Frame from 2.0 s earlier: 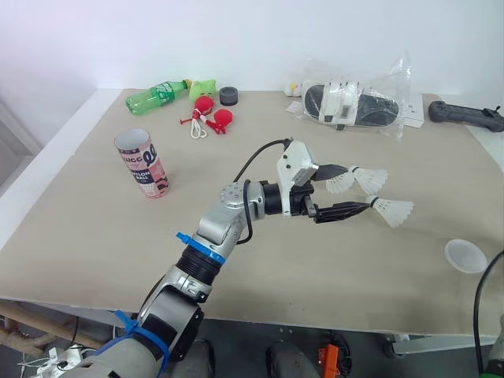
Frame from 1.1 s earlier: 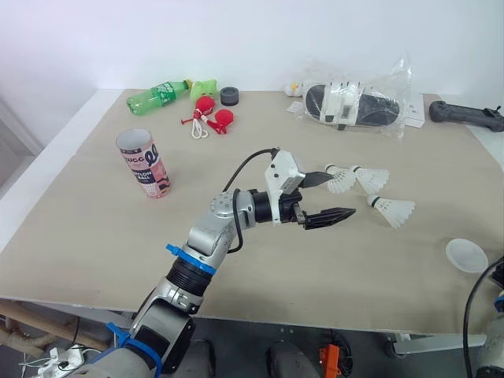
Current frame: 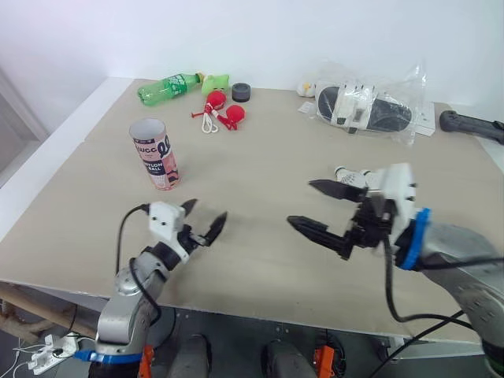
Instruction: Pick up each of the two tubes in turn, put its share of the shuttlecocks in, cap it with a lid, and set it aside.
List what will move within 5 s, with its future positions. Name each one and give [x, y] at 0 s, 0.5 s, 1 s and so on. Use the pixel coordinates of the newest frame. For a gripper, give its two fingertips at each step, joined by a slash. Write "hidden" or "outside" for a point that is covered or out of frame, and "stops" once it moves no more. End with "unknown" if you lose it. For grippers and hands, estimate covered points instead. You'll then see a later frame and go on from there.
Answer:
pink shuttlecock tube: [155, 154] [154, 154] [151, 154] [150, 152] [160, 148] [195, 150] [214, 177] [227, 196] [229, 199] stops
white shuttlecock: [349, 180] [347, 180] [346, 180] [346, 180] [346, 180] [346, 179] [343, 177] [341, 176] [326, 165] [292, 162] [275, 180]
left gripper: [197, 199]/[227, 212] [135, 188]/[172, 190] [138, 175]/[172, 177] [142, 161]/[176, 163] [152, 159]/[182, 166] [184, 159]/[206, 178] [198, 185]/[211, 208] [208, 202]/[215, 228] [210, 205]/[218, 230] stops
right gripper: [308, 183]/[287, 218] [273, 185]/[258, 217] [264, 183]/[248, 214] [264, 181]/[247, 211] [281, 179]/[259, 207] [342, 180]/[310, 197] [345, 180]/[310, 191] [345, 177]/[315, 181] [324, 160]/[308, 162] [282, 162]/[277, 166] [291, 191]/[283, 197]

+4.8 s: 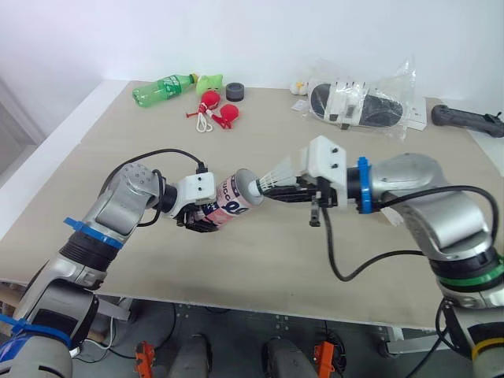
pink shuttlecock tube: [230, 198] [231, 198] [232, 198] [233, 200] [233, 202] [234, 204] [237, 204] stops
white shuttlecock: [393, 209] [396, 210] [399, 211] [397, 211] [393, 210] [381, 206] [331, 191] [282, 176] [257, 193] hidden hidden
left gripper: [211, 205]/[219, 230] [212, 204]/[221, 230] [214, 204]/[223, 229] [214, 206]/[223, 231] [214, 208]/[222, 233] [215, 210]/[223, 235] [218, 210]/[226, 235] stops
right gripper: [264, 189]/[261, 194] [333, 194]/[314, 201] [402, 198]/[367, 208] [405, 200]/[375, 209] [392, 202]/[372, 208] [371, 201]/[360, 206] [322, 192]/[315, 196] [272, 183]/[269, 187] [278, 171]/[267, 205] [346, 171]/[316, 191] [354, 173]/[330, 186]

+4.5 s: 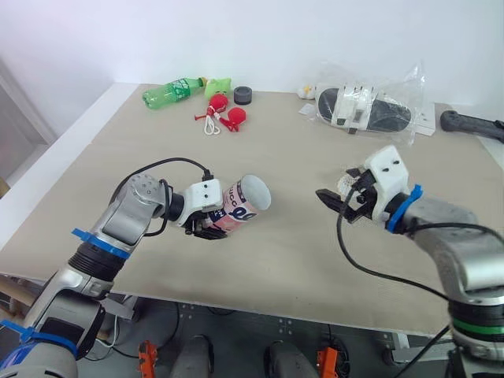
white shuttlecock: hidden hidden hidden hidden [287, 180] [266, 188] [252, 194] hidden hidden hidden [254, 195]
right gripper: [346, 171]/[316, 191] [354, 173]/[330, 186] [361, 174]/[343, 181] [363, 173]/[352, 175] [309, 184]/[304, 188] [273, 183]/[269, 204] [265, 175]/[264, 195] [257, 181]/[257, 190] [246, 192]/[247, 197] [245, 192]/[246, 197] [254, 189]/[254, 193]

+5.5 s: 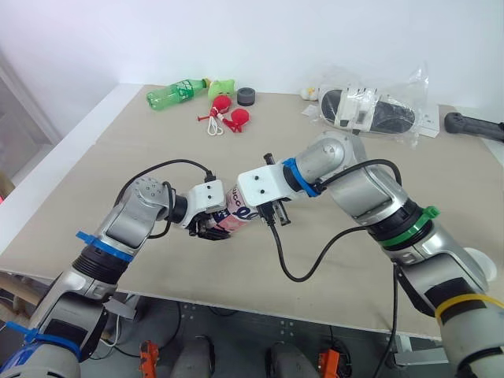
pink shuttlecock tube: [242, 205] [244, 205] [254, 203] [270, 200] [283, 198] [283, 200] [283, 203] [283, 206] [283, 206] [285, 206] [290, 207]
white shuttlecock: hidden [258, 195] [265, 191] [276, 186] [287, 182] [287, 185] [287, 188] [287, 191] [287, 191] [289, 191] [294, 192]
white round plastic lid: [476, 264] hidden hidden [492, 275] [482, 264] [481, 262] [480, 261] [477, 260] [471, 263] [446, 232] [382, 180]
left gripper: [222, 211]/[231, 236] [224, 212]/[232, 237] [236, 211]/[246, 236] [255, 210]/[267, 234] [278, 208]/[296, 230] [278, 210]/[296, 232] [277, 213]/[295, 235] [277, 215]/[295, 237] [277, 215]/[295, 237] [278, 215]/[295, 238] [282, 216]/[298, 238]
right gripper: [245, 195]/[246, 199] [251, 188]/[251, 192] [316, 181]/[313, 199] [421, 175]/[412, 214] [490, 227]/[470, 259] [489, 232]/[468, 259] [488, 237]/[465, 259] [484, 245]/[464, 259] [471, 252]/[466, 257] [447, 217]/[444, 221] [380, 159]/[378, 164]

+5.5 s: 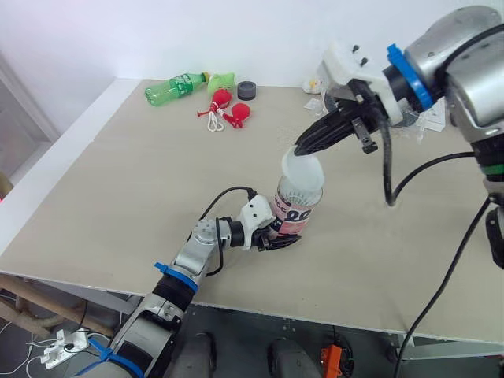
white round plastic lid: [303, 169] [302, 182] [307, 179] [309, 185] [306, 189] [302, 188] [305, 189] stops
right gripper: [295, 146]/[295, 154] [295, 161]/[294, 168] [299, 159]/[299, 165] [299, 166]/[299, 173] [292, 171]/[293, 177] [288, 170]/[288, 176] [292, 171]/[293, 177] stops

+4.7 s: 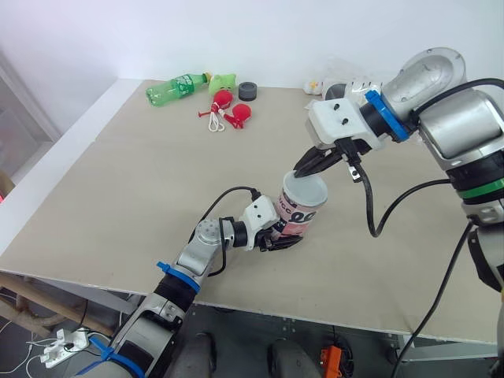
white round plastic lid: [306, 188] [307, 189] [307, 189] [306, 190] [306, 190] [306, 190] [306, 191] [305, 191] [304, 191] [302, 190] [294, 186]
right gripper: [294, 170]/[295, 176] [296, 171]/[297, 177] [296, 171]/[297, 177] [289, 154]/[303, 187] [293, 160]/[301, 180] [295, 175]/[297, 180] [291, 187]/[294, 191] [291, 188]/[293, 193] [290, 190]/[292, 195] [294, 183]/[296, 189] [311, 153]/[312, 164]

